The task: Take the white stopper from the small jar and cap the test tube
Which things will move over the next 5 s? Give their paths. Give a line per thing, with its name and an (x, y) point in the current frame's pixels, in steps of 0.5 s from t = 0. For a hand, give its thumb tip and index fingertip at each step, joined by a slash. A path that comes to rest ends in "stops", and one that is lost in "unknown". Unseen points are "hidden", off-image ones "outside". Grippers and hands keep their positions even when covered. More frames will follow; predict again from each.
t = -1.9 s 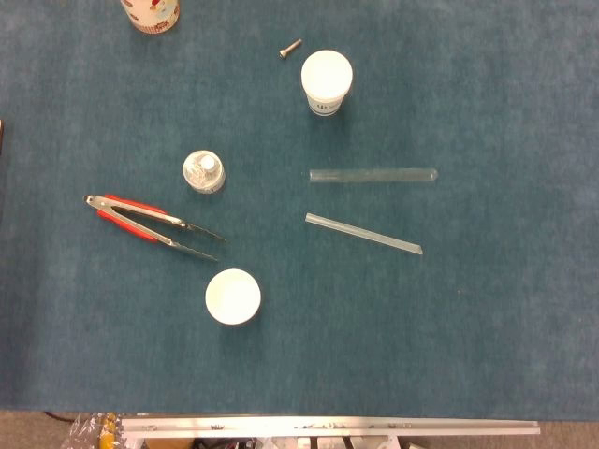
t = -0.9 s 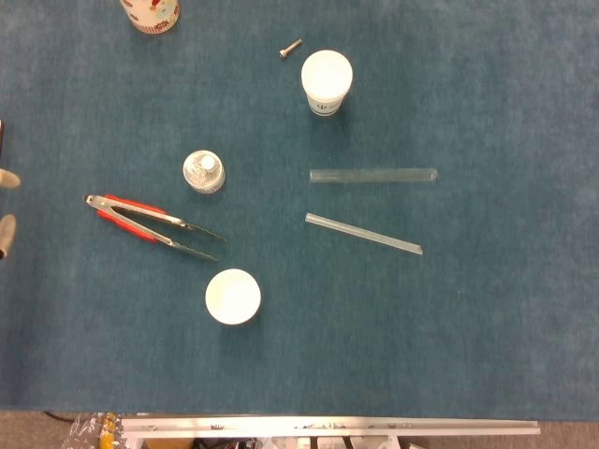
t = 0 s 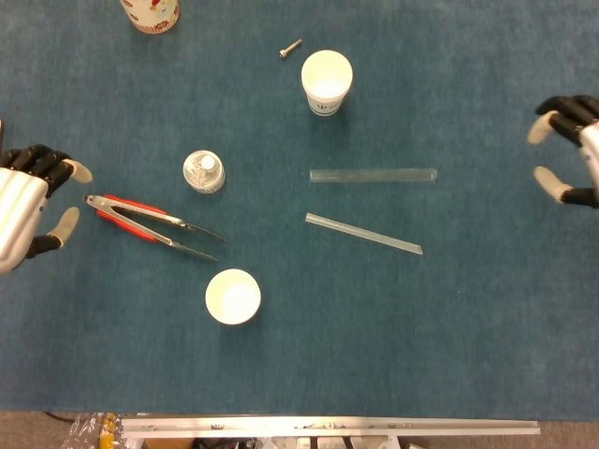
white stopper: (208, 164) (208, 164) (208, 164) (208, 164) (208, 164) (208, 164) (208, 164) (208, 164) (207, 163) (195, 153) (182, 152)
left robot hand: (75, 210)/(90, 179) (130, 207)/(148, 179) (188, 185)/(205, 159) (192, 168)/(202, 134) (200, 169)/(206, 145) (205, 172)/(211, 151) (205, 172)/(211, 155) (205, 172)/(211, 155) (204, 171)/(210, 155) (191, 162)/(197, 146) (179, 160)/(185, 145)
right robot hand: (537, 170)/(532, 140) (518, 166)/(513, 137) (537, 172)/(533, 141) (538, 175)/(533, 146) (541, 175)/(536, 146) (550, 174)/(547, 144) (553, 173)/(549, 144) (556, 172)/(552, 143) (556, 172)/(553, 144) (547, 176)/(543, 149) (524, 177)/(519, 152)

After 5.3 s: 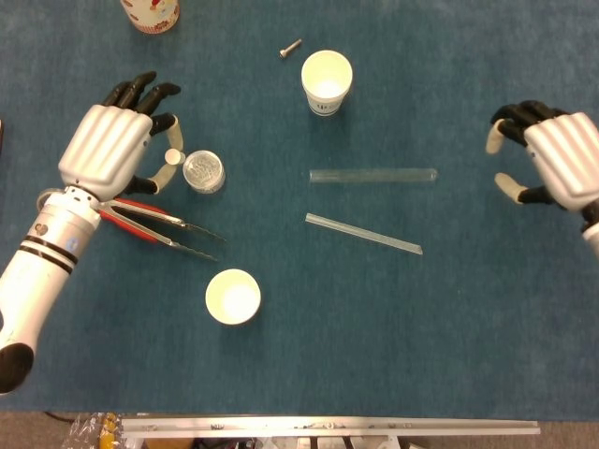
white stopper: (175, 157) (167, 159) (168, 166) (163, 173) (159, 177) (158, 178) (157, 178) (157, 178) (151, 172) (149, 158) (157, 140)
clear glass test tube: (373, 175) (373, 175) (373, 175) (373, 175) (373, 175) (373, 175) (373, 173) (373, 174) (373, 168) (368, 159) (341, 158)
left robot hand: (173, 166)/(178, 150) (164, 167)/(169, 152) (166, 174)/(172, 158) (160, 181)/(167, 165) (156, 185)/(163, 169) (154, 186)/(161, 170) (153, 186)/(161, 170) (153, 187)/(161, 171) (148, 180)/(155, 164) (146, 167)/(153, 149) (154, 149)/(161, 131)
right robot hand: (498, 177)/(491, 152) (456, 172)/(449, 148) (408, 187)/(400, 165) (381, 187)/(373, 165) (366, 185)/(358, 164) (364, 185)/(358, 165) (364, 182)/(358, 165) (363, 182)/(358, 168) (362, 176)/(356, 161) (355, 166)/(349, 149) (326, 163)/(319, 146)

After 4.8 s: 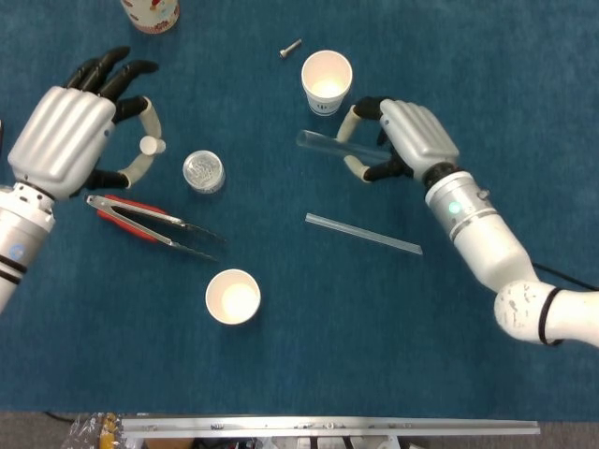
white stopper: (153, 146) (163, 133) (161, 128) (168, 133) (179, 136) (186, 137) (187, 139) (189, 141) (190, 138) (198, 139) (207, 141)
clear glass test tube: (362, 152) (316, 165) (282, 160) (260, 158) (252, 159) (248, 161) (248, 160) (248, 160) (249, 161) (260, 153) (271, 152)
left robot hand: (149, 155)/(156, 138) (160, 142)/(167, 123) (158, 138)/(165, 118) (166, 143)/(172, 124) (177, 146)/(182, 127) (183, 146)/(189, 128) (185, 149)/(191, 131) (187, 150)/(193, 133) (181, 145)/(198, 107) (168, 138)/(185, 89) (157, 131)/(176, 79)
right robot hand: (347, 158)/(342, 140) (301, 170)/(293, 152) (268, 167)/(261, 148) (246, 163)/(239, 145) (237, 164)/(230, 145) (232, 166)/(226, 148) (231, 164)/(225, 146) (231, 164)/(225, 146) (232, 165)/(226, 147) (245, 159)/(239, 141) (255, 158)/(248, 141)

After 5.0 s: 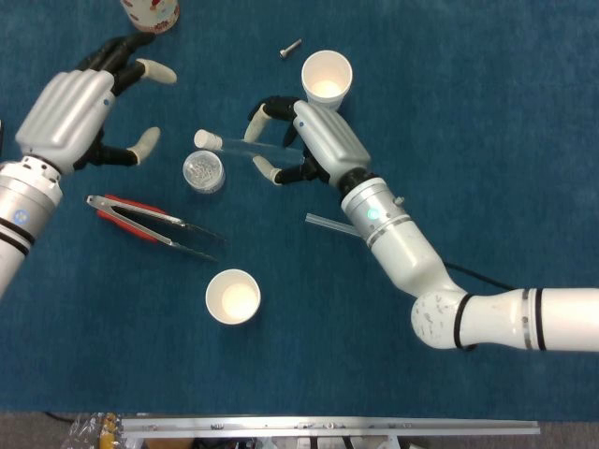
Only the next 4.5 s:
white stopper: (208, 141) (237, 152) (278, 173) (282, 192) (269, 203) (267, 208) stops
clear glass test tube: (271, 152) (305, 148) (344, 164) (344, 181) (328, 188) (327, 191) (330, 192) stops
left robot hand: (156, 130)/(175, 79) (117, 130)/(139, 74) (89, 145)/(109, 90) (84, 158)/(102, 103) (89, 164)/(108, 108) (94, 169)/(114, 113) (95, 170)/(115, 114) (78, 159)/(96, 100) (12, 143)/(22, 74) outside
right robot hand: (256, 158)/(249, 141) (291, 159)/(284, 142) (333, 175)/(325, 159) (338, 190)/(329, 176) (325, 196)/(317, 184) (324, 198)/(315, 187) (319, 195)/(308, 178) (323, 178)/(306, 154) (457, 144)/(439, 109) outside

